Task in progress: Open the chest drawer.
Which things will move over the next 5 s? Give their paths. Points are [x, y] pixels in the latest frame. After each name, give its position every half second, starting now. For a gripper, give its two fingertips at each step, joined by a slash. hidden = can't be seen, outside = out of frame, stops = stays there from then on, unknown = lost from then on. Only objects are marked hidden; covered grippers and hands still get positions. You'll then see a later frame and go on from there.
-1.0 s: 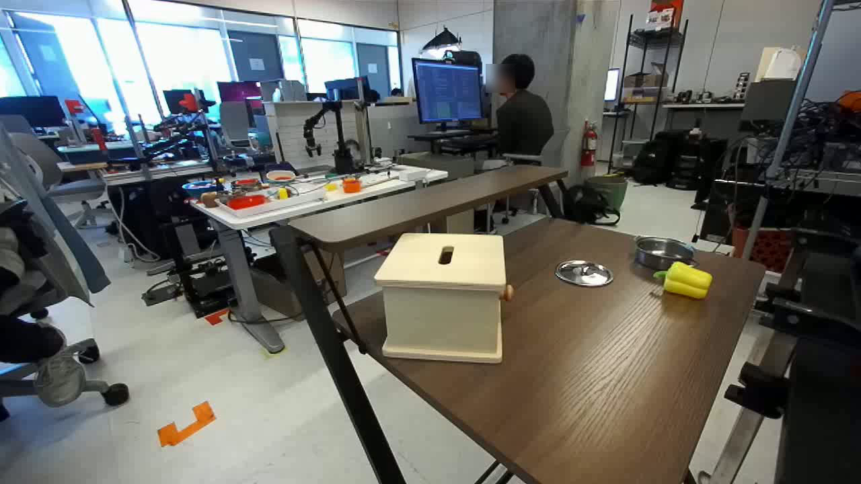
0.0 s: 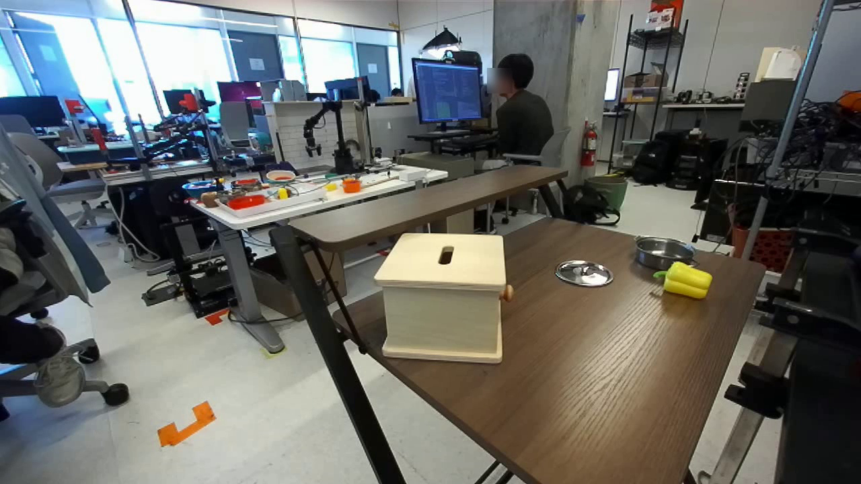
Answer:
wooden drawer with red front: [460, 298] [460, 298] [460, 298] [460, 298] [460, 298] [460, 298] [460, 298] [460, 298] [461, 299] [469, 300] [496, 300]
gripper: outside outside [800, 135]/[854, 141] [697, 204]/[745, 233] [611, 249]/[642, 285] [563, 283]/[579, 319] [523, 272]/[528, 305] [512, 284]/[514, 311] [510, 295]/[511, 305] [517, 296]/[518, 305] [557, 299]/[560, 308]

